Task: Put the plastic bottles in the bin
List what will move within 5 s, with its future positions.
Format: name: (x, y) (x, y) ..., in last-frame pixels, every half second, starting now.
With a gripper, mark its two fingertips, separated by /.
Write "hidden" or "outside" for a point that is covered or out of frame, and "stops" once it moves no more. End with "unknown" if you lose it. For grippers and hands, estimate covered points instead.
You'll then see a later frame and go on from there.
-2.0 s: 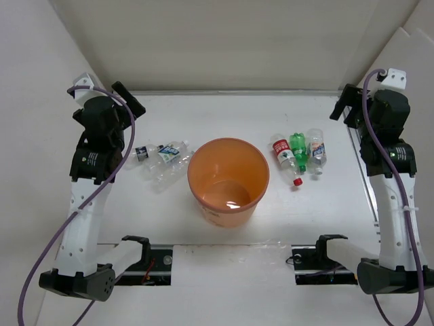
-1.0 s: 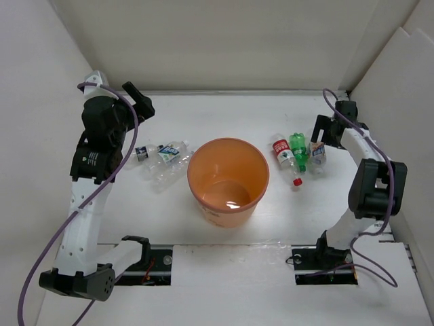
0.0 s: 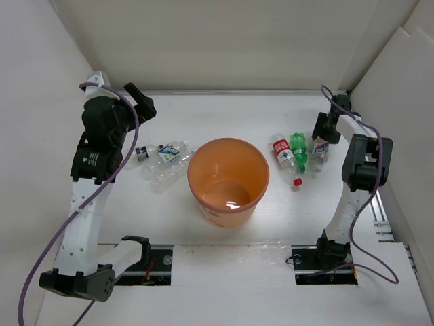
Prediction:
clear bottle with blue and orange label: (320, 151) (313, 97) (262, 71) (227, 69) (222, 88) (234, 115) (241, 171) (223, 197) stops
green bottle: (298, 151) (298, 151) (298, 151) (298, 151) (298, 151) (298, 151) (298, 151) (299, 151) (300, 151) (302, 136) (297, 94)
clear bottle with red label and cap: (285, 158) (285, 158) (285, 158) (285, 158) (285, 158) (285, 158) (285, 158) (285, 159) (281, 161) (276, 171) (271, 180)
robot's left gripper: (125, 113)/(151, 100) (154, 54)/(179, 50) (222, 67)/(234, 78) (223, 82)/(232, 91) (222, 88)/(226, 94) (243, 133)/(249, 142) (235, 137)/(252, 151) (218, 121)/(241, 128) (210, 118)/(235, 120) (217, 119)/(242, 123) (256, 109)/(274, 124)
robot's right gripper: (315, 139)/(328, 143) (322, 76)/(337, 80) (244, 43)/(253, 39) (218, 45)/(223, 39) (202, 59)/(205, 49) (264, 68)/(279, 65) (288, 103)/(310, 106) (292, 133)/(313, 137) (290, 147)/(309, 151) (298, 134)/(310, 136) (296, 72)/(309, 70)

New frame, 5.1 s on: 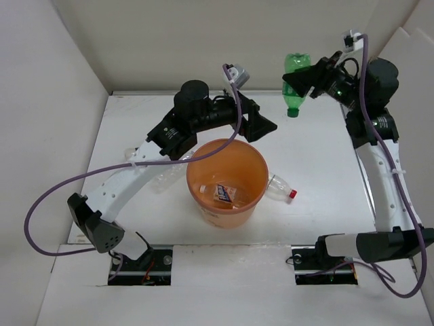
green bottle: (296, 84) (264, 100) (249, 107) (239, 154) (231, 201) (225, 203) stops
clear bottle with red label and cap: (270, 182) (271, 182) (276, 173) (278, 166) (279, 162) (279, 167) (283, 149) (285, 92) (273, 76) (249, 100) (240, 146)
robot's left gripper: (260, 107)/(277, 125) (259, 104)/(275, 123) (263, 112)/(271, 123) (230, 139)/(238, 148) (233, 153)/(251, 170) (216, 137)/(238, 149) (224, 130)/(249, 135) (253, 83)/(280, 90) (265, 86)/(288, 97) (253, 108)/(262, 113) (237, 144)/(258, 159)
robot's right gripper: (284, 75)/(294, 70) (253, 96)/(257, 88) (247, 106)/(250, 89) (286, 104)/(305, 97) (275, 142)/(295, 138) (255, 159)/(269, 152) (271, 141)/(280, 139) (269, 65)/(276, 63) (266, 50)/(264, 45) (267, 70)/(261, 60) (273, 81)/(272, 69)

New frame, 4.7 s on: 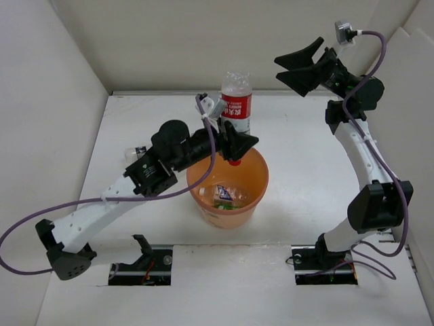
clear bottle with red label and cap: (236, 115) (243, 171) (238, 189) stops
small Pepsi bottle with black cap: (143, 153) (143, 153) (143, 153) (143, 153) (144, 153) (144, 151) (141, 133) (155, 86) (181, 81) (197, 95) (219, 131)
robot's left gripper: (248, 130)/(257, 137) (227, 144)/(250, 155) (131, 111)/(149, 89) (131, 145)/(138, 122) (138, 159)/(143, 137) (135, 161)/(138, 146) (133, 145)/(136, 134) (138, 73)/(145, 64) (181, 68)/(190, 66) (189, 79)/(198, 77) (157, 80)/(178, 70)
robot's right gripper: (277, 73)/(275, 59) (273, 82)/(272, 70) (265, 78)/(274, 71) (253, 99)/(264, 93) (248, 106)/(259, 101) (248, 107)/(258, 102) (247, 101)/(258, 93) (218, 87)/(228, 73) (189, 103)/(200, 86) (190, 101)/(195, 93) (219, 143)/(226, 135)

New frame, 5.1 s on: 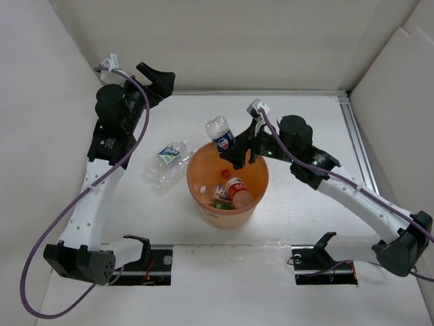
small Pepsi bottle with black cap: (224, 140) (211, 180) (212, 182) stops
clear bottle with blue and green label: (165, 158) (165, 158) (165, 158) (165, 158) (158, 151) (158, 147) (160, 145) (156, 142) (150, 74) (161, 60) (165, 65)
robot's left gripper: (153, 85)/(173, 73) (157, 133)/(178, 120) (161, 152)/(183, 145) (156, 154)/(179, 149) (149, 149)/(171, 142) (145, 144)/(166, 137) (147, 151)/(167, 144) (147, 148)/(159, 142) (149, 65)/(163, 58) (167, 57)/(178, 55) (171, 62)/(180, 62)
robot's right gripper: (219, 154)/(229, 141) (231, 154)/(248, 135) (248, 156)/(264, 133) (254, 162)/(270, 138) (253, 164)/(269, 139) (252, 164)/(268, 140) (249, 164)/(265, 140) (239, 163)/(254, 141) (219, 114)/(235, 90) (182, 97)/(193, 79) (169, 91)/(177, 73)

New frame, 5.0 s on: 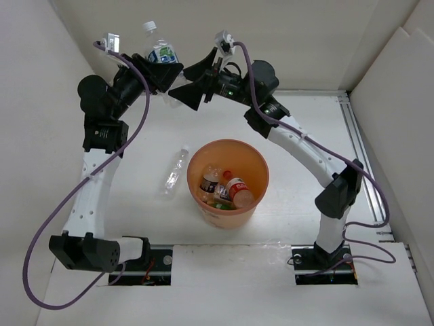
clear bottle with red label and cap: (238, 191) (238, 191) (238, 191) (238, 191) (236, 192) (243, 188) (246, 184) stops
clear bottle with blue and green label: (165, 65) (167, 67) (176, 93) (227, 119) (214, 168) (222, 186) stops
clear unlabelled bottle: (174, 173) (174, 173) (174, 173) (174, 173) (174, 173) (174, 173) (172, 172) (161, 128) (178, 71) (189, 68) (209, 101)
robot's left gripper: (171, 62)/(181, 63) (174, 64)/(183, 67) (163, 62)/(181, 65) (138, 95)/(160, 87) (154, 148)/(176, 139) (163, 165)/(186, 160) (166, 171)/(178, 169) (148, 117)/(160, 111) (185, 70)/(195, 71) (195, 65)/(201, 70) (172, 62)/(191, 61)
robot's right gripper: (168, 92)/(176, 74) (162, 92)/(165, 82) (173, 112)/(176, 102) (221, 136)/(227, 126) (235, 158)/(247, 138) (253, 161)/(266, 136) (264, 171)/(276, 144) (251, 148)/(264, 120) (194, 108)/(202, 88) (177, 102)/(177, 93) (206, 131)/(208, 121)

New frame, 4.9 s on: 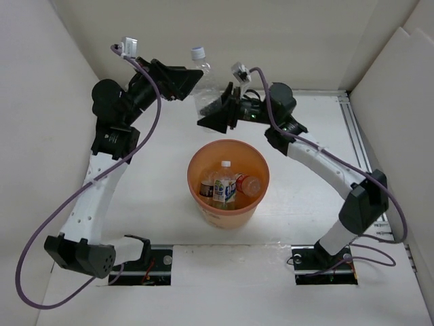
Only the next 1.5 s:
clear unlabelled bottle: (205, 91) (228, 151) (233, 180) (233, 181)
robot's left gripper: (185, 67)/(201, 69) (138, 73)/(161, 65) (138, 114)/(163, 102) (107, 158)/(131, 141)
robot's right gripper: (197, 122)/(199, 112) (222, 164)/(229, 142) (245, 139)/(267, 125) (301, 141)/(332, 138)

